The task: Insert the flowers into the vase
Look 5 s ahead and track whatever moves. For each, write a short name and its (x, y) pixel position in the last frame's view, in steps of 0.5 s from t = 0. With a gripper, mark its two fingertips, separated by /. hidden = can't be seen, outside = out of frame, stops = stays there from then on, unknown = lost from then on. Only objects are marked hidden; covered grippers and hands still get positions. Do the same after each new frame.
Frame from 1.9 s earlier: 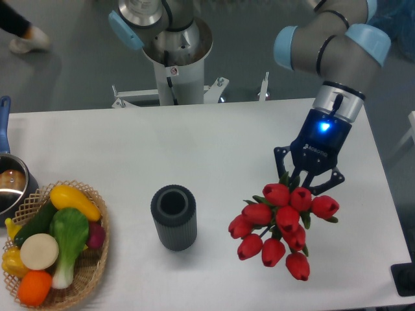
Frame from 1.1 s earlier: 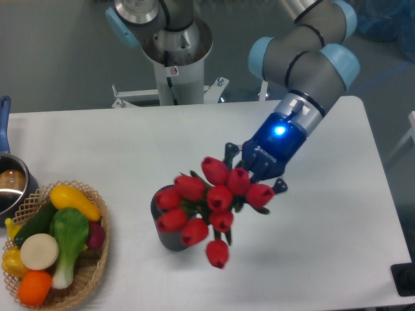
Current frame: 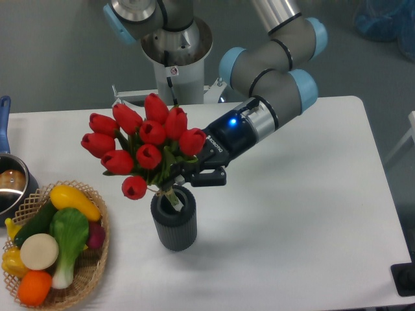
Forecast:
red tulip bouquet: (146, 148) (141, 132) (147, 137) (154, 141) (157, 146) (159, 152) (161, 158) (165, 168) (171, 173) (174, 176) (175, 176)
gripper: (159, 185)/(157, 183) (150, 169)/(148, 166) (158, 171)/(156, 168) (163, 177)/(161, 175) (163, 180)/(161, 178) (160, 180)/(158, 178) (161, 186)/(159, 184) (165, 194)/(163, 191) (171, 200)/(169, 198) (177, 202)/(173, 199) (177, 203)/(172, 198)

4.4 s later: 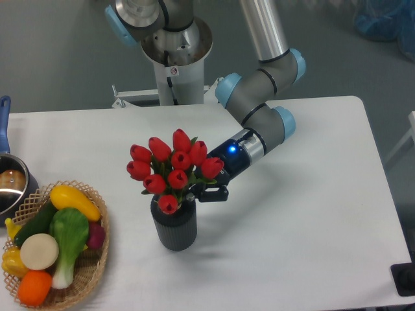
red tulip bouquet: (174, 176) (175, 176) (173, 175) (175, 172) (184, 170) (188, 170) (181, 180) (171, 193) (166, 198) stops
gripper: (176, 202)/(173, 199) (177, 203)/(172, 198) (176, 203)/(170, 197) (177, 203)/(169, 195) (178, 204)/(168, 194) (179, 204)/(168, 193) (180, 207)/(166, 192) (184, 208)/(165, 187) (200, 205)/(173, 178) (226, 203)/(195, 176) (251, 189)/(218, 166)

